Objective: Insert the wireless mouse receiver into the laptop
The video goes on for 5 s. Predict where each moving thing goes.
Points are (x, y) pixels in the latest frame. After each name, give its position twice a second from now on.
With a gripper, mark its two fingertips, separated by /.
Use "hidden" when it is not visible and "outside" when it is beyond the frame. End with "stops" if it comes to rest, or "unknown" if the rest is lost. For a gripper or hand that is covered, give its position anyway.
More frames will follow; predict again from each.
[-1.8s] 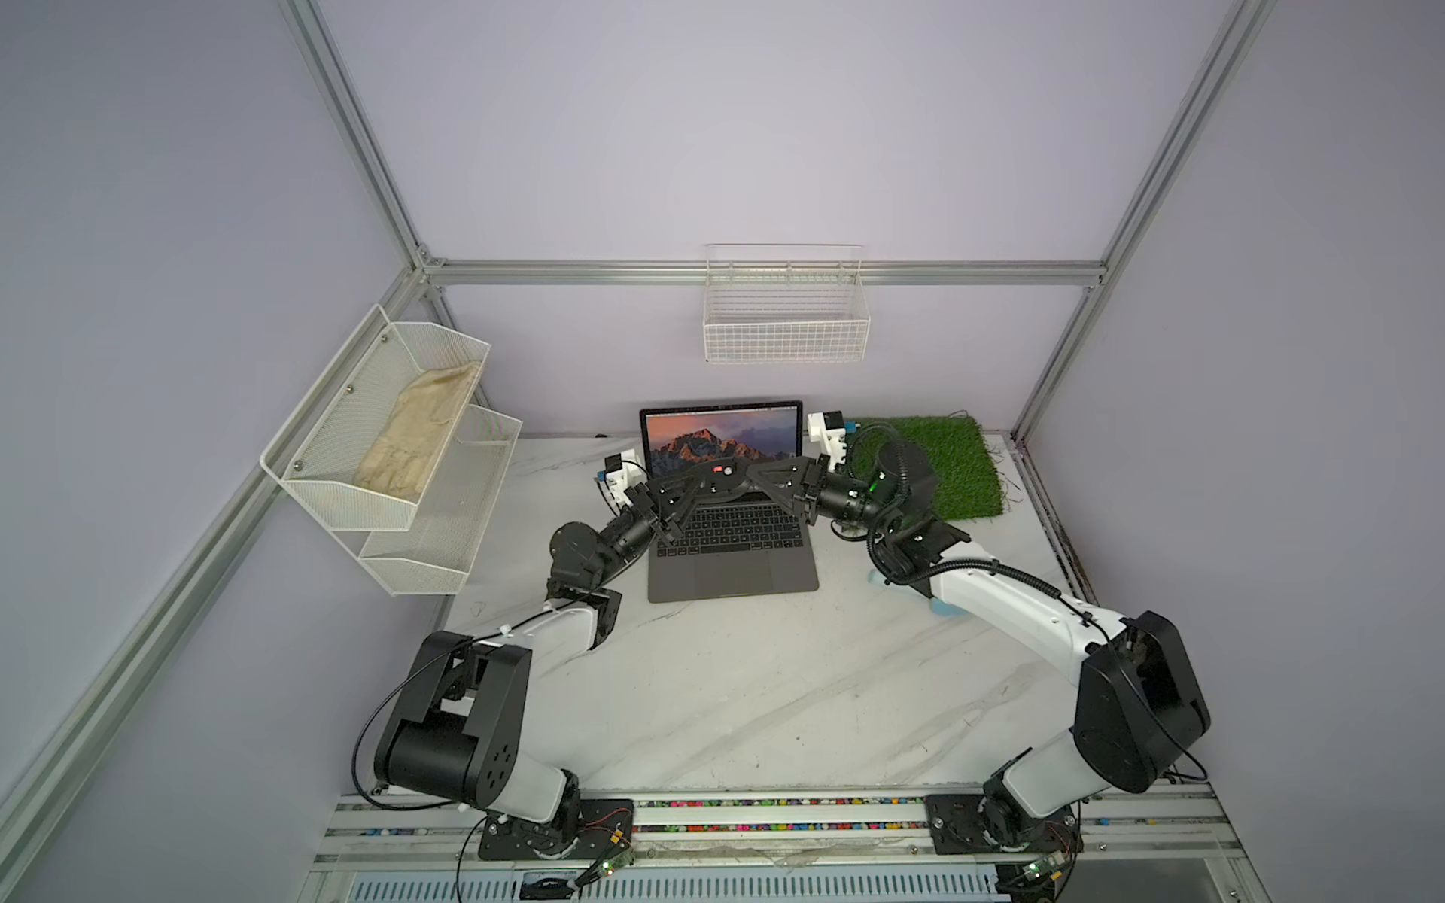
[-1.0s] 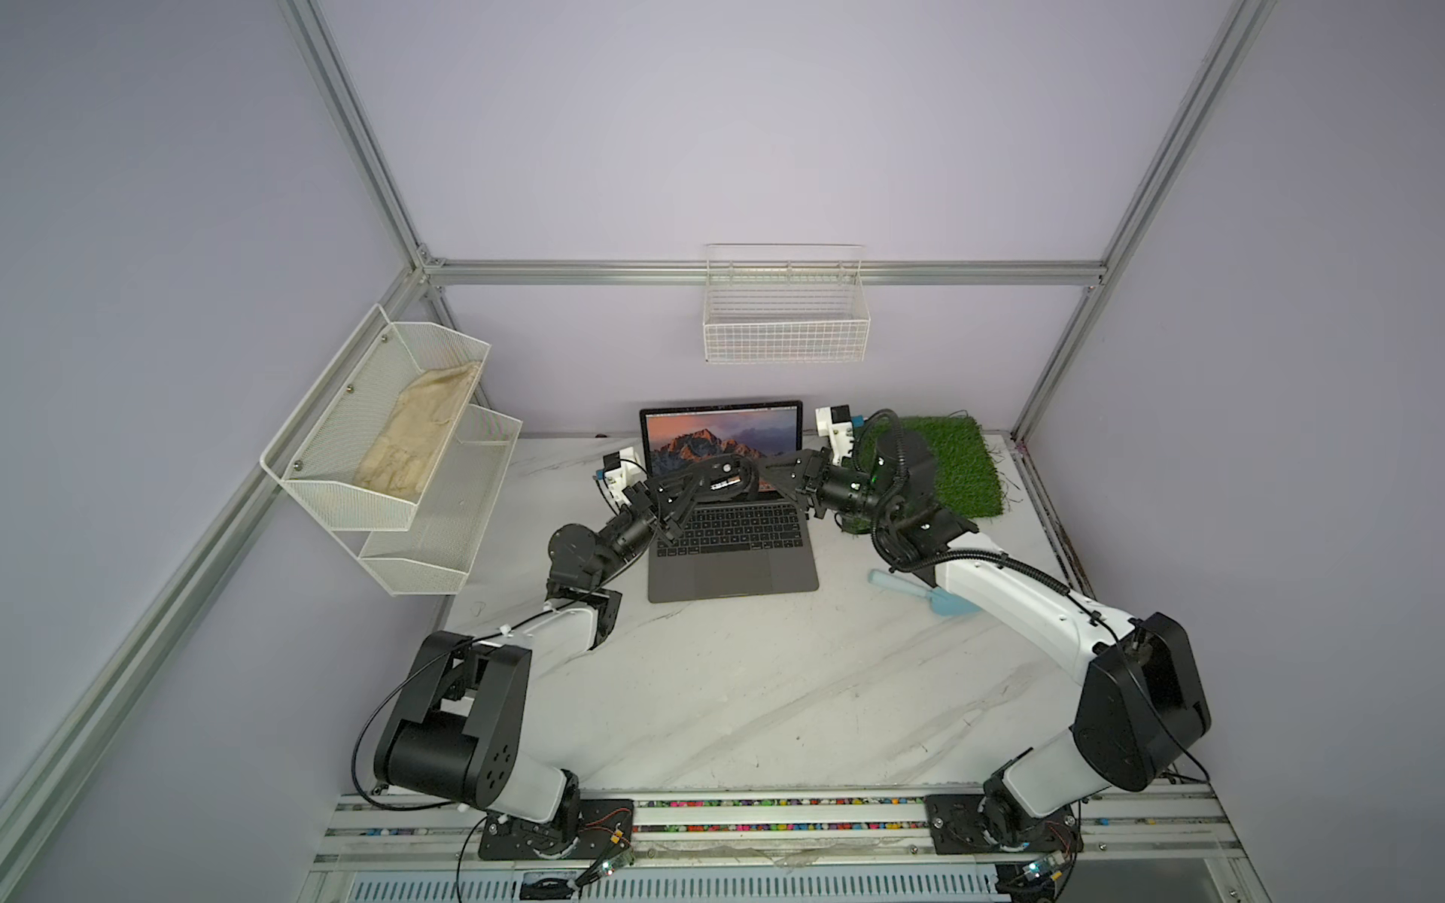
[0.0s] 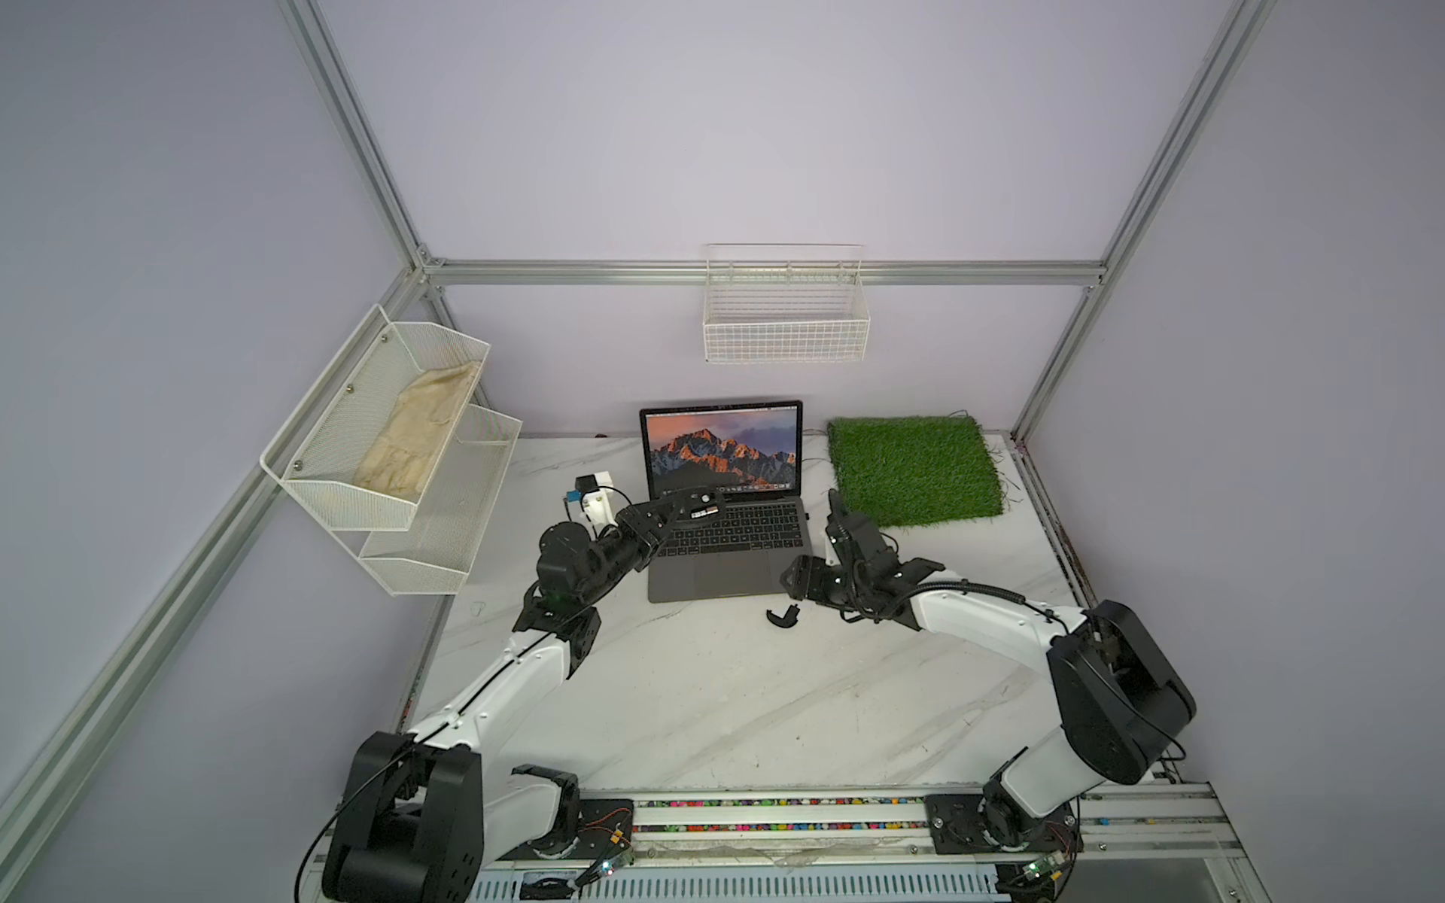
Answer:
black wireless mouse: (693, 503) (667, 530) (646, 551) (655, 546) (699, 518) (724, 476) stops
black battery cover: (781, 616) hidden hidden hidden (811, 463) (756, 465) (749, 464) stops
robot's left gripper: (676, 506)/(679, 501) (638, 540)/(643, 535) (628, 552)/(633, 546) (636, 553)/(641, 547) (691, 506)/(693, 502) (712, 476)/(711, 472) stops
robot's right gripper: (780, 582)/(812, 590) (762, 633)/(780, 612) (777, 631)/(785, 615) (782, 608)/(783, 606) (806, 457)/(807, 457) (765, 461)/(765, 462) stops

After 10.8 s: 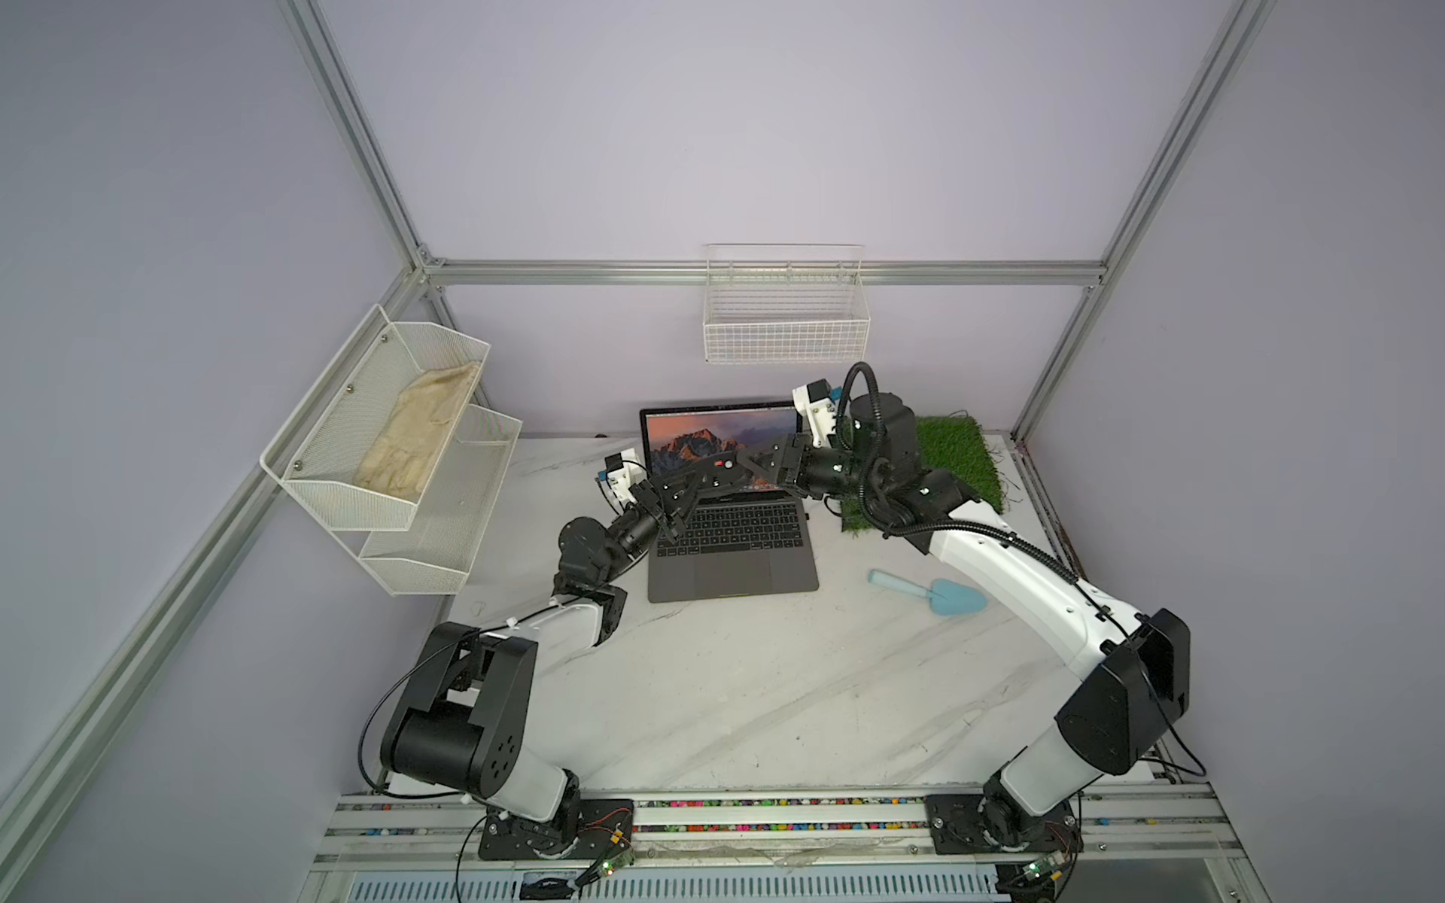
black wireless mouse: (720, 472) (720, 472) (722, 474) (722, 474) (724, 474) (725, 474) (724, 477) (723, 481) (725, 483) (748, 529) (786, 616)
black battery cover: (738, 470) (738, 470) (741, 472) (741, 472) (742, 472) (743, 472) (742, 475) (741, 478) (743, 481) (766, 529) (795, 594)
robot's left gripper: (707, 475)/(705, 470) (707, 474)/(704, 468) (709, 477)/(707, 472) (709, 477)/(707, 472) (708, 478)/(707, 473) (709, 478)/(708, 473) (708, 482)/(706, 477) (712, 484)/(710, 479) (710, 486)/(709, 481) (733, 521)/(739, 522) (803, 633)/(804, 645)
robot's right gripper: (740, 456)/(752, 463) (740, 458)/(756, 465) (769, 452)/(771, 452) (752, 473)/(753, 473) (737, 483)/(738, 483) (771, 452)/(772, 452) (743, 477)/(744, 477) (750, 476)/(751, 476) (742, 495)/(743, 495) (790, 482)/(839, 479) (804, 559)/(850, 536)

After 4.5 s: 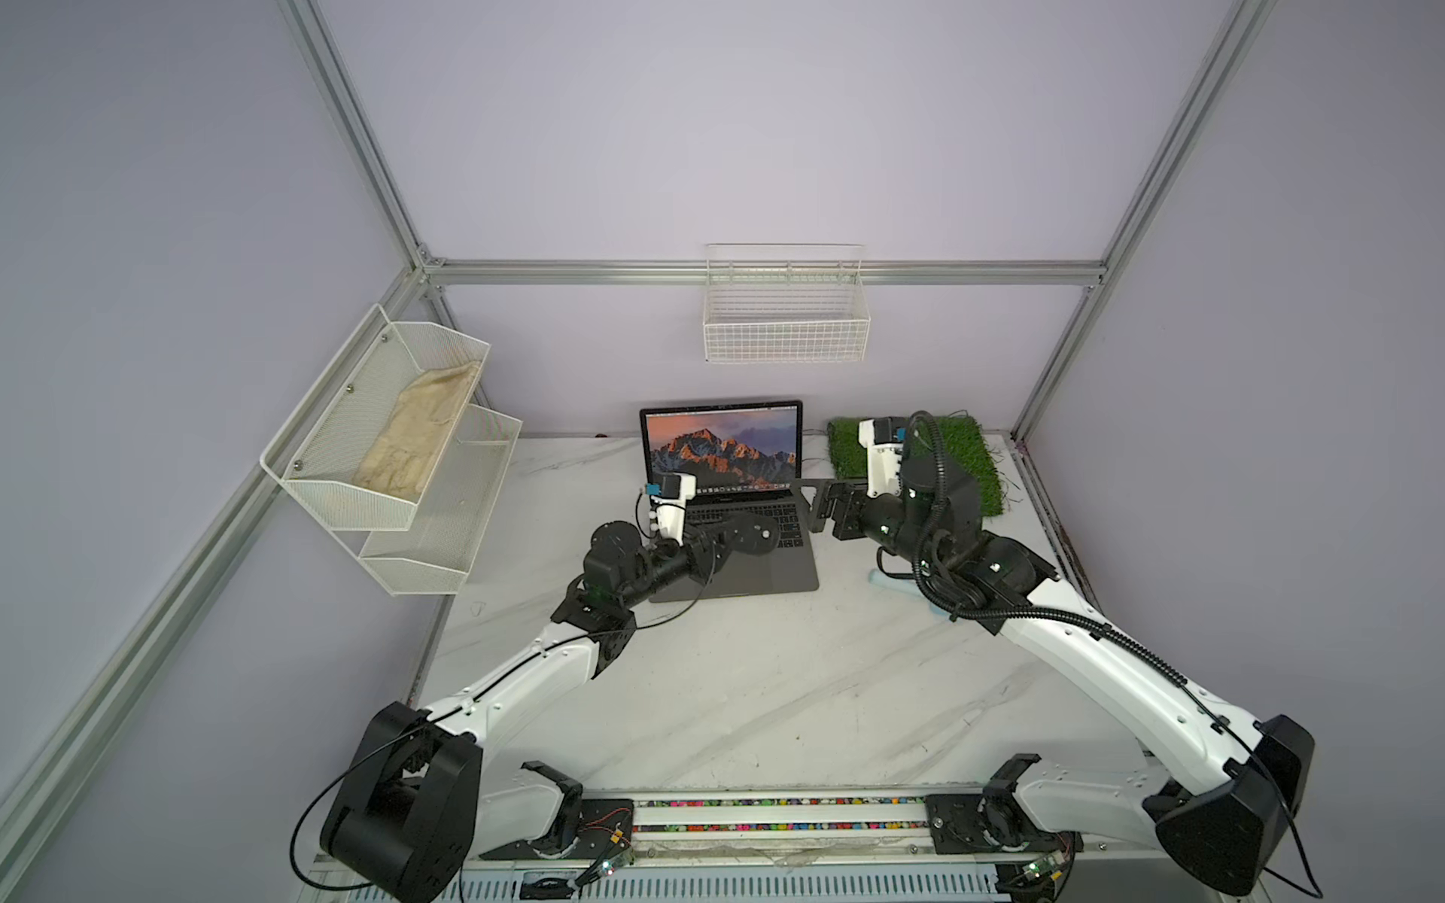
black wireless mouse: (750, 533) (788, 619) (812, 674) (807, 678) (804, 679) (802, 680) (827, 633) (856, 574) (868, 563) stops
black battery cover: (768, 533) (795, 594) hidden hidden hidden hidden hidden hidden hidden hidden hidden
robot's left gripper: (739, 525)/(745, 528) (806, 639)/(807, 652) (826, 679)/(821, 695) (805, 658)/(796, 715) (712, 597)/(752, 646) (587, 584)/(644, 576) (577, 606)/(629, 584) (530, 615)/(580, 579) (504, 623)/(558, 588) (505, 597)/(561, 573) (532, 559)/(588, 547)
robot's right gripper: (797, 484)/(846, 482) (805, 561)/(851, 537) (833, 615)/(867, 572) (842, 669)/(851, 615) (827, 707)/(808, 654) (819, 705)/(795, 658) (826, 657)/(826, 621) (843, 582)/(869, 564) (854, 566)/(896, 561) (933, 520)/(986, 539) (936, 548)/(986, 559)

